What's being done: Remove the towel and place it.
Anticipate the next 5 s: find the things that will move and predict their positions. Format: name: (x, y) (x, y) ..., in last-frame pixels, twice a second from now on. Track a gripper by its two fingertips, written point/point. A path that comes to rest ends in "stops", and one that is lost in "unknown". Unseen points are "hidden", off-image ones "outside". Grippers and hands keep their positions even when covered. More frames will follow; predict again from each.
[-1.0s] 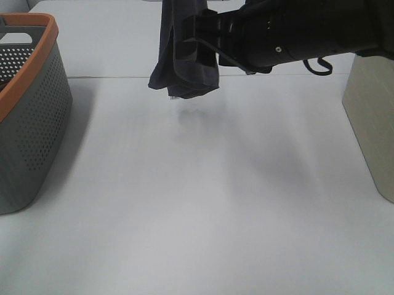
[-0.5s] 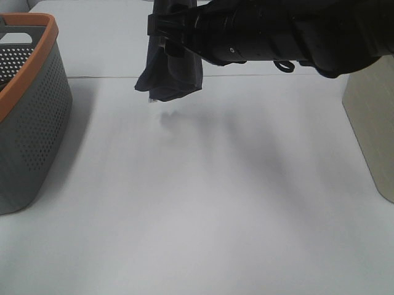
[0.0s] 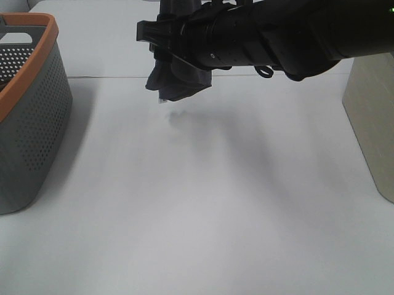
dark grey towel: (179, 52) (177, 51) (180, 56) (207, 71) (227, 71) (233, 53) (218, 39) (209, 49) (207, 89) (215, 112) (220, 125)
left gripper: outside outside outside outside outside outside outside (145, 20)/(151, 20) (140, 79)/(147, 79) (140, 130)/(147, 130) (139, 154)/(150, 157)
right gripper: (161, 57)/(143, 32) (169, 60)/(154, 40) (181, 57)/(177, 49) (250, 85)/(249, 80) (288, 66)/(286, 61) outside outside (249, 36)/(253, 38) (272, 95)/(277, 96) (284, 127)/(289, 128) (287, 133)/(300, 133)

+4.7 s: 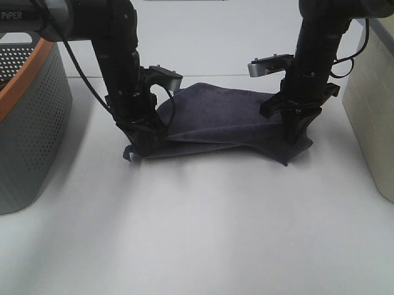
dark grey towel: (219, 122) (221, 128) (223, 134) (224, 140) (224, 143) stops
left gripper: (140, 154)/(147, 154) (137, 154)/(153, 160) (133, 155)/(159, 166) (129, 141)/(165, 155) (97, 86)/(142, 98) (50, 36)/(101, 46) outside outside outside outside outside
right gripper: (289, 142)/(294, 143) (285, 124)/(305, 124) (281, 106)/(315, 106) (286, 78)/(332, 77) (299, 49)/(348, 48) outside outside outside outside outside outside

